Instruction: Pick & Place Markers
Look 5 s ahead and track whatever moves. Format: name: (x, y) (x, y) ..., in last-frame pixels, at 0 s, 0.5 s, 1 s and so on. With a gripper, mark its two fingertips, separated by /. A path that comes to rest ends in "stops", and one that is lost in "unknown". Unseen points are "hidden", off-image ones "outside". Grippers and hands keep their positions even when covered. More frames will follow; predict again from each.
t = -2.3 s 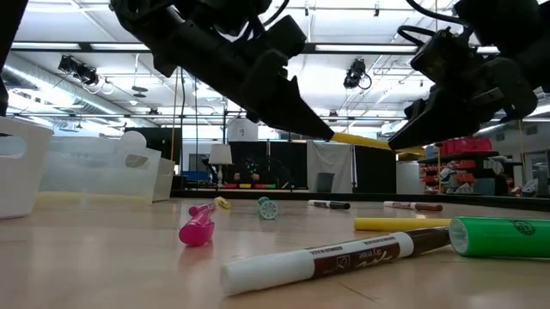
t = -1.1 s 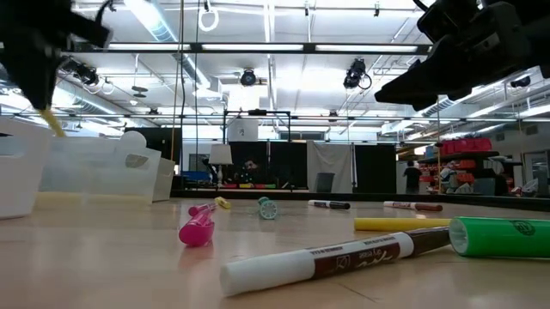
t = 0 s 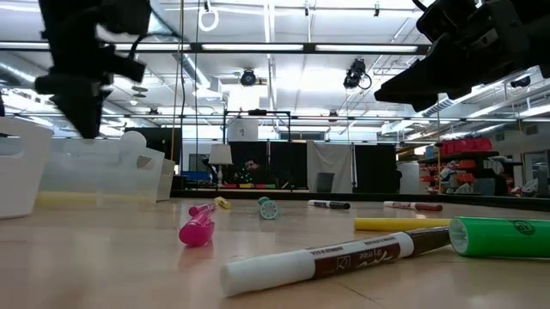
white marker with red cap: (412, 206) (412, 206) (412, 206) (412, 206) (411, 206) (405, 205) (401, 201) (384, 172) (363, 136) (347, 107) (343, 99)
robot's left gripper: (96, 136)/(90, 143) (210, 86)/(214, 83) (262, 66)/(268, 55) (282, 103)/(292, 92) (282, 105)/(292, 95) (282, 105)/(292, 95) (283, 105)/(292, 95) (299, 45)/(308, 43) (329, 91)/(338, 94) (335, 116)/(339, 118) (327, 105)/(328, 106)
robot's right gripper: (382, 90)/(376, 97) (382, 90)/(376, 97) (379, 89)/(374, 97) (400, 169)/(405, 166) (421, 190)/(428, 188) (443, 215)/(446, 214) (442, 212)/(442, 212) (391, 137)/(391, 138) (374, 119)/(373, 119) (372, 114)/(372, 115) (372, 102)/(368, 106)

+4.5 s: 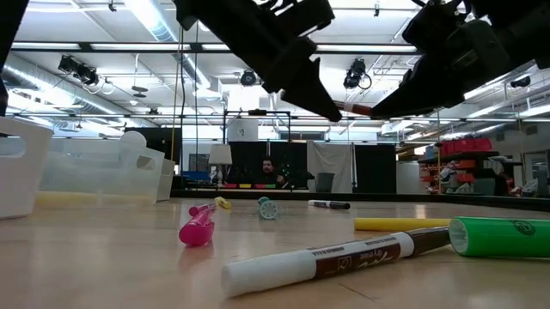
white marker with red cap: (347, 107) (343, 99) (59, 77) hidden hidden hidden hidden hidden hidden hidden hidden
yellow highlighter: (223, 203) (223, 203) (223, 203) (223, 203) (223, 203) (223, 203) (223, 203) (223, 203) (223, 203) (229, 202) (205, 194)
white marker with pink cap: (202, 209) (202, 209) (202, 209) (202, 209) (202, 209) (202, 209) (202, 209) (202, 209) (201, 209) (194, 208) (184, 208)
robot's left gripper: (335, 116)/(339, 118) (327, 105)/(328, 106) (52, 67)/(46, 64) outside outside outside (193, 58)/(206, 53) (238, 144)/(261, 140) (214, 198)/(237, 196) (226, 205)/(238, 205) (298, 139)/(301, 139)
robot's right gripper: (372, 114)/(372, 115) (372, 102)/(368, 106) (366, 80)/(360, 89) (357, 70)/(353, 79) (357, 69)/(353, 79) (352, 75)/(350, 83) (356, 93)/(355, 101) stops

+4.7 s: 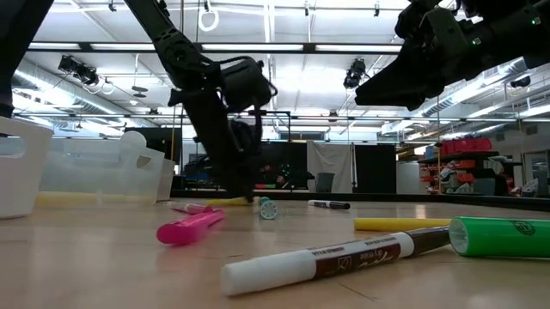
yellow highlighter: (233, 202) (187, 189) (141, 175) (114, 176) (115, 192) (119, 197) stops
white marker with pink cap: (189, 208) (180, 208) (171, 209) (170, 209) (179, 209) (187, 208) (202, 208) (215, 207) (222, 207) (229, 207) (229, 207)
teal highlighter: (267, 208) (267, 208) (267, 208) (267, 208) (267, 208) (267, 208) (267, 208) (269, 208) (278, 207) (287, 207) (288, 185)
robot's left gripper: (246, 201)/(251, 201) (281, 94)/(282, 95) (109, 113)/(106, 115) (120, 175)/(118, 177) (118, 179)/(114, 183) (206, 92)/(204, 85) (225, 148)/(216, 151) (266, 169)/(260, 176) (286, 173)/(269, 184) (292, 204)/(275, 217) (316, 210)/(309, 217)

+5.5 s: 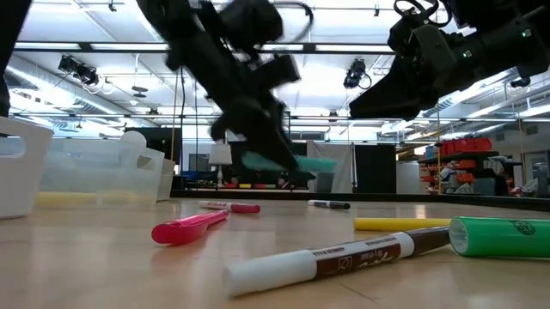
teal highlighter: (289, 163) (187, 124) (127, 143) hidden hidden hidden hidden hidden hidden hidden hidden
green highlighter: (520, 238) (520, 238) (520, 238) (520, 238) (520, 238) (520, 238) (520, 238) (520, 238) (517, 238) (519, 239) (476, 178)
white marker with brown cap: (341, 258) (341, 258) (341, 258) (341, 258) (341, 258) (341, 258) (341, 258) (341, 258) (341, 258) (321, 251) (310, 248)
robot's left gripper: (299, 167)/(297, 169) (163, 122)/(164, 124) (132, 153)/(131, 155) (139, 176)/(137, 177) (139, 175)/(135, 179) (164, 124)/(168, 126) (263, 43)/(265, 38) (333, 69)/(338, 65) (344, 73)/(350, 66) (344, 72)/(350, 66) (359, 41)/(364, 33)
robot's right gripper: (350, 108)/(350, 115) (347, 99)/(347, 106) (347, 101)/(348, 108) (348, 102)/(348, 109) (348, 102)/(348, 109) (348, 103)/(349, 110) (387, 114)/(374, 124) outside outside outside outside

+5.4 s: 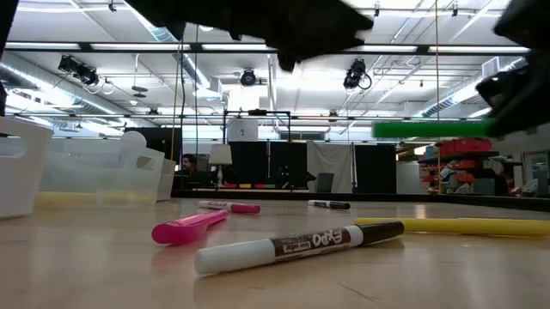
green highlighter: (442, 129) (393, 113) (390, 101) (388, 93) (206, 105) (135, 138) hidden hidden hidden hidden hidden
white marker with brown cap: (301, 245) (311, 249) (322, 252) (314, 251) (312, 250) (317, 251) stops
robot's left gripper: (364, 41)/(371, 24) (364, 117)/(377, 103) (368, 109)/(373, 105) (364, 97)/(367, 92) (198, 103)/(200, 104) (110, 120)/(113, 122) (100, 156)/(101, 160) (105, 166)/(107, 172) (120, 140)/(124, 151) (222, 82)/(232, 81) (272, 136)/(278, 140)
robot's right gripper: (491, 136)/(484, 137) (431, 119)/(427, 119) (428, 112)/(425, 113) (432, 111)/(422, 114) (426, 107)/(416, 111) (412, 109)/(406, 111) (410, 108)/(404, 111) (410, 108)/(404, 111) (408, 108)/(403, 111) (393, 104)/(391, 109) (390, 100)/(387, 105)

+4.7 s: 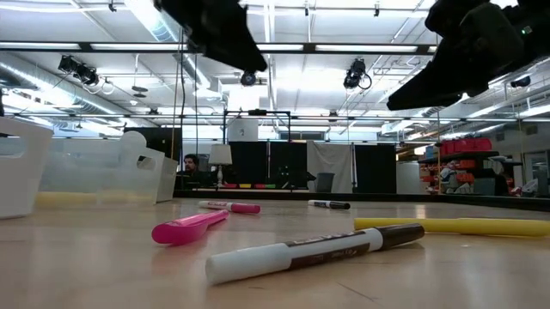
white marker with pink cap: (229, 207) (229, 207) (229, 207) (236, 207) (243, 117) (247, 64) hidden hidden hidden hidden hidden
robot's left gripper: (256, 71)/(265, 69) (272, 172)/(274, 174) (247, 192)/(231, 199) (245, 218)/(237, 221) (286, 169)/(285, 170) (154, 54)/(151, 53) outside outside outside (182, 38)/(184, 33) (279, 79)/(289, 67)
robot's right gripper: (390, 102)/(388, 107) (388, 98)/(386, 103) (386, 99)/(384, 104) (385, 99)/(383, 104) (384, 99)/(383, 104) (383, 96)/(381, 101) (379, 94)/(378, 100) (376, 94)/(376, 99) (376, 94)/(376, 99) (377, 94)/(376, 99) (497, 181)/(445, 184)

